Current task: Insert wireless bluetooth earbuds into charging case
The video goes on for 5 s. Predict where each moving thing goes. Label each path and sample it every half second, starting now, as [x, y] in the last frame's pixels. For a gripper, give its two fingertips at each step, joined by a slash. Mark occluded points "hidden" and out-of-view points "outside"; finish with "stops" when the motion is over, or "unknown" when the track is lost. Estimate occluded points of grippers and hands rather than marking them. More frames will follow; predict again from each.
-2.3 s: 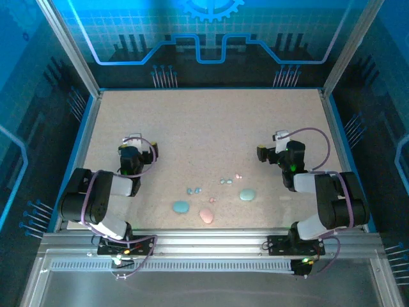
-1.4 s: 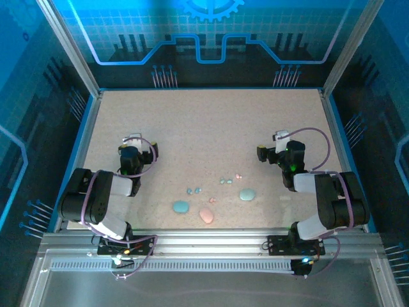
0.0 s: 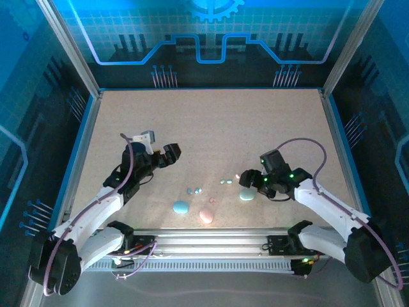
mint green charging case: [247, 194] [247, 194] [242, 194] [238, 193] [237, 194] hidden hidden [221, 159] [221, 158] [220, 157] [220, 152]
robot's left gripper: [159, 148]/[177, 145] [158, 145]/[177, 143] [158, 146]/[177, 143] [158, 146]/[177, 143] [158, 146]/[177, 144] [158, 144]/[177, 142] [170, 140]/[185, 140] [207, 142]/[215, 146] [218, 150]/[224, 154] [219, 151]/[223, 154] [214, 141]/[216, 141]
robot's right gripper: [243, 181]/[257, 189] [239, 189]/[253, 199] [237, 186]/[250, 193] [230, 186]/[243, 189] [230, 196]/[243, 193] [231, 198]/[242, 194] [229, 181]/[237, 176] [221, 165]/[227, 156] [219, 161]/[224, 152] [218, 159]/[224, 150] [227, 149]/[242, 133]

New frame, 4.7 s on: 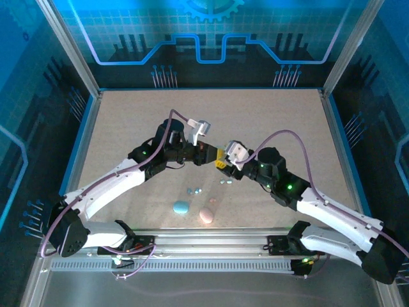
mint green charging case: [220, 156] [220, 149] [219, 142] [219, 139] [219, 139] [218, 141] [216, 146] [215, 150] stops
robot's left gripper: [219, 150]/[221, 151] [216, 139]/[218, 138] [217, 137]/[218, 137] [218, 137]/[219, 137] [217, 137]/[219, 136] [217, 137]/[219, 136] [212, 137]/[217, 142] [207, 142]/[212, 159] [211, 145]/[215, 161] stops
robot's right gripper: [217, 159]/[226, 146] [229, 147]/[242, 134] [228, 151]/[236, 137] [221, 147]/[227, 134] [221, 146]/[226, 134] [221, 146]/[226, 136] [219, 149]/[220, 141] [219, 157]/[219, 150] stops

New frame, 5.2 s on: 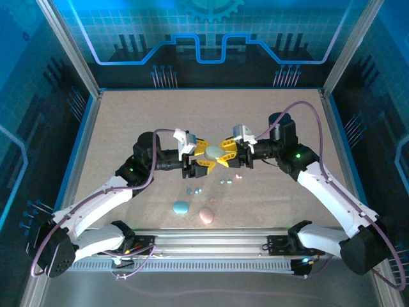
mint green charging case: [215, 152] [214, 153] [214, 153] [215, 153] [214, 155] [215, 154] [213, 152] [204, 145] [197, 140] stops
robot's left gripper: [213, 147]/[216, 161] [214, 147]/[217, 161] [214, 148]/[217, 160] [215, 150]/[216, 159] [215, 153]/[216, 162] [215, 153]/[216, 162] [213, 151]/[216, 159] [203, 143]/[207, 150] [195, 139]/[201, 147] stops
robot's right gripper: [219, 157]/[219, 150] [219, 158]/[219, 151] [219, 158]/[219, 150] [219, 159]/[219, 149] [220, 154]/[222, 144] [221, 147]/[224, 136] [227, 135]/[235, 126] [237, 155]/[244, 156] [218, 167]/[224, 166] [214, 172]/[220, 171] [214, 175]/[220, 175]

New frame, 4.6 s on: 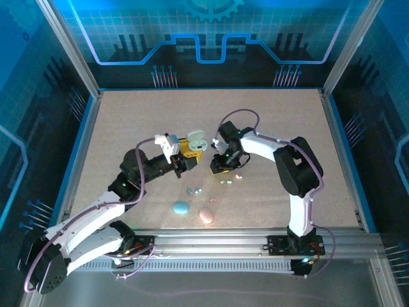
robot's right gripper: [214, 173]/[220, 172] [214, 177]/[220, 176] [216, 182]/[222, 181] [218, 184]/[224, 183] [220, 187]/[226, 186] [216, 185]/[223, 182] [218, 190]/[224, 187] [221, 189]/[224, 188] [217, 179]/[221, 178] [217, 179]/[222, 178] [219, 170]/[222, 170]

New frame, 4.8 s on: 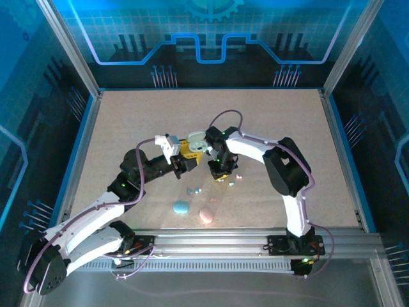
mint green charging case: [197, 143] [198, 142] [198, 141] [206, 144] [213, 144] [213, 144] [213, 143] [213, 143] [213, 143] [213, 142] [209, 140]
mint green earbud: [220, 180] [224, 166] [227, 151] [228, 143] [217, 143] [213, 145] [210, 146] [209, 146] [209, 146] [210, 145] [206, 144]
robot's left gripper: [196, 142]/[201, 150] [194, 140]/[199, 147] [195, 140]/[200, 147] [205, 143]/[210, 150] [212, 142]/[217, 149] [212, 141]/[217, 148] [212, 140]/[217, 148] [212, 141]/[217, 148] [213, 141]/[217, 148] [212, 140]/[217, 147] [208, 139]/[214, 146]
robot's right gripper: [218, 178]/[221, 177] [227, 148]/[229, 150] [227, 145]/[228, 146] [227, 138]/[227, 140] [217, 139]/[217, 140] [209, 141]/[211, 142] [208, 142]/[210, 142] [208, 141]/[212, 141] [208, 141]/[213, 141] [211, 143]/[215, 143] [237, 140]/[241, 139]

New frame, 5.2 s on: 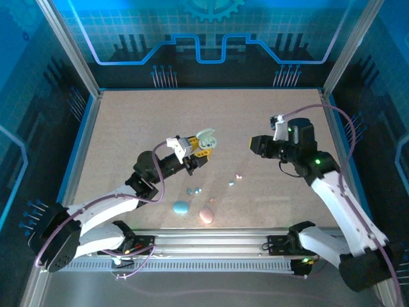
mint green earbud: [231, 184] [231, 184] [231, 184] [232, 185] [232, 187] [233, 187] [233, 187] [234, 188] [234, 188] [228, 173] [226, 160]
robot's right gripper: [250, 141]/[255, 142] [224, 170]/[230, 170] [223, 178]/[229, 176] [223, 181]/[229, 179] [226, 185]/[233, 183] [228, 187]/[235, 185] [228, 185]/[234, 183] [229, 187]/[235, 186] [231, 187]/[234, 186] [223, 171]/[226, 171] [224, 157]/[225, 157]

